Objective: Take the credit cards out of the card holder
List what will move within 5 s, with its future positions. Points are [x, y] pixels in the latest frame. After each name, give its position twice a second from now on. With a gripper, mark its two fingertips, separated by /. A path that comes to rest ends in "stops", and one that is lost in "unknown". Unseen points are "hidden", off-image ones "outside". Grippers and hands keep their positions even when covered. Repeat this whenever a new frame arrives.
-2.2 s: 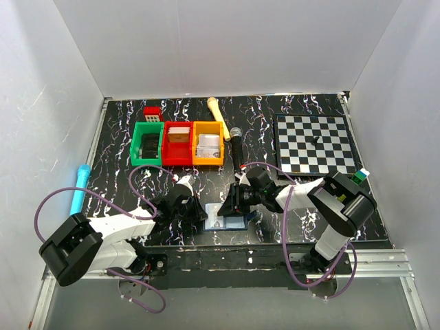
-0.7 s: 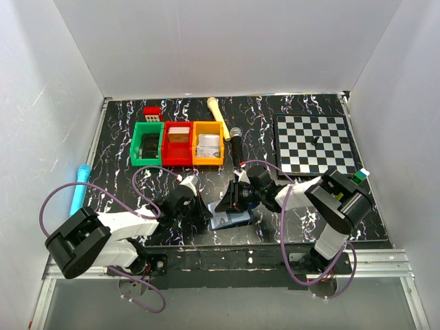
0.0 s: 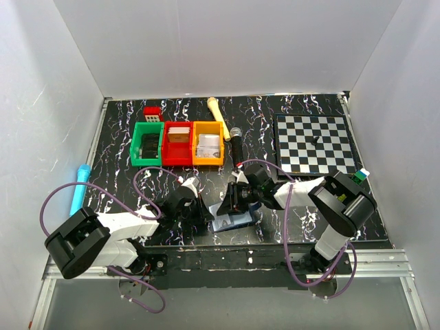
silver credit card: [223, 215] [225, 216] [227, 215] [229, 214] [230, 214] [230, 213] [231, 213] [237, 210] [245, 195] [242, 205] [232, 216]
robot's left gripper: [214, 218]/[214, 218] [213, 218]/[213, 218] [214, 218]/[214, 218] [214, 218]/[214, 218] [214, 218]/[214, 218] [214, 218]/[214, 218] [214, 218]/[214, 218] [212, 220]/[212, 220] [213, 204]/[226, 204] [187, 179]/[204, 183] [215, 196]/[220, 208]
robot's right gripper: [217, 213]/[221, 214] [220, 213]/[225, 214] [223, 211]/[226, 212] [226, 209]/[229, 210] [227, 209]/[230, 210] [229, 208]/[231, 209] [231, 208]/[231, 208] [238, 205]/[238, 205] [244, 186]/[244, 186] [242, 197]/[242, 197] [226, 216]/[226, 216]

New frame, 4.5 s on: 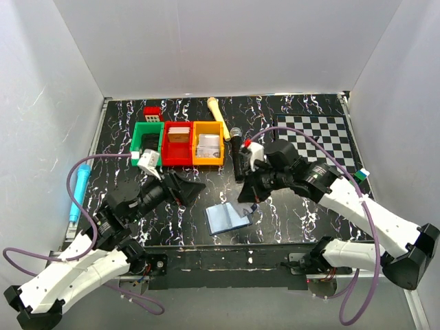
silver credit card: [242, 206] [231, 217] [227, 220] [226, 220] [222, 210] [219, 201] [217, 195] [217, 194] [226, 204] [231, 213] [231, 214]
robot's left gripper: [189, 179]/[205, 184] [216, 197]/[220, 209] [219, 206]/[221, 213] [221, 213]/[221, 213] [214, 195]/[214, 195] [211, 193]/[211, 193] [211, 190]/[211, 190] [211, 188]/[211, 189] [209, 169]/[211, 179] [233, 196]/[233, 201] [232, 200]/[232, 205]
robot's right gripper: [238, 200]/[238, 200] [226, 216]/[226, 216] [224, 217]/[224, 217] [223, 216]/[223, 216] [234, 200]/[242, 187] [232, 191]/[236, 183] [231, 192]/[231, 189] [229, 191]/[229, 191] [238, 200]/[238, 200] [242, 209]/[242, 209] [241, 210]/[241, 210]

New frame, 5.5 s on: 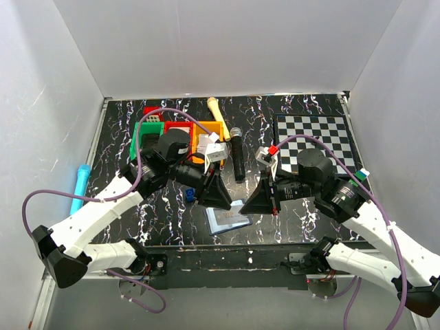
silver credit card: [230, 215] [229, 214] [229, 214] [229, 214] [229, 213] [229, 212] [218, 190] [210, 172] [206, 151] [208, 149] [208, 148]
robot's left gripper: [231, 204]/[231, 207] [231, 208]/[231, 208] [232, 205]/[232, 208] [232, 204]/[232, 207] [232, 204]/[232, 206] [232, 206]/[232, 206] [218, 183]/[218, 183] [211, 169]/[211, 169] [200, 150]/[200, 150] [211, 148]/[211, 148] [209, 149]/[209, 149]
robot's right gripper: [241, 210]/[241, 210] [240, 209]/[240, 209] [240, 208]/[240, 208] [240, 208]/[240, 208] [240, 208]/[240, 208] [238, 214]/[242, 199] [252, 194]/[263, 180] [252, 195]/[265, 182] [257, 205]/[267, 189] [256, 209]/[266, 193] [253, 208]/[265, 194]

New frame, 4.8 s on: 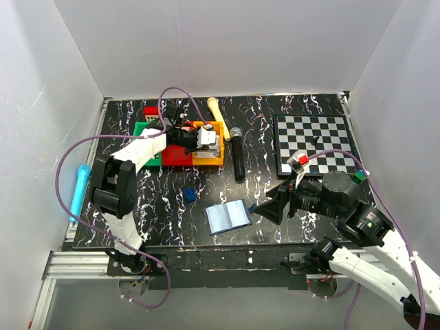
robot's left gripper: [209, 149]/[209, 149] [210, 150]/[210, 150] [211, 155]/[211, 155] [211, 155]/[211, 155] [211, 151]/[211, 151] [210, 148]/[210, 148] [210, 147]/[210, 147] [210, 146]/[210, 147] [210, 146]/[210, 147] [209, 135]/[210, 146] [209, 114]/[222, 136]

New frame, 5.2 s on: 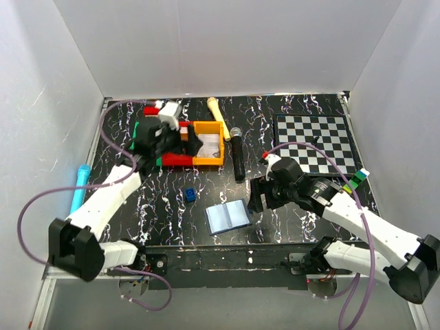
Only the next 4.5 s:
robot's left gripper: [184, 138]/[204, 144] [199, 199]/[218, 198] [199, 206]/[218, 205] [207, 207]/[226, 208] [218, 210]/[235, 212] [223, 212]/[239, 216] [226, 214]/[241, 218] [227, 215]/[240, 218] [225, 214]/[236, 217] [215, 204]/[230, 207]
robot's right gripper: [248, 206]/[266, 200] [246, 210]/[258, 208] [249, 208]/[256, 207] [253, 209]/[253, 209] [250, 213]/[250, 213] stops

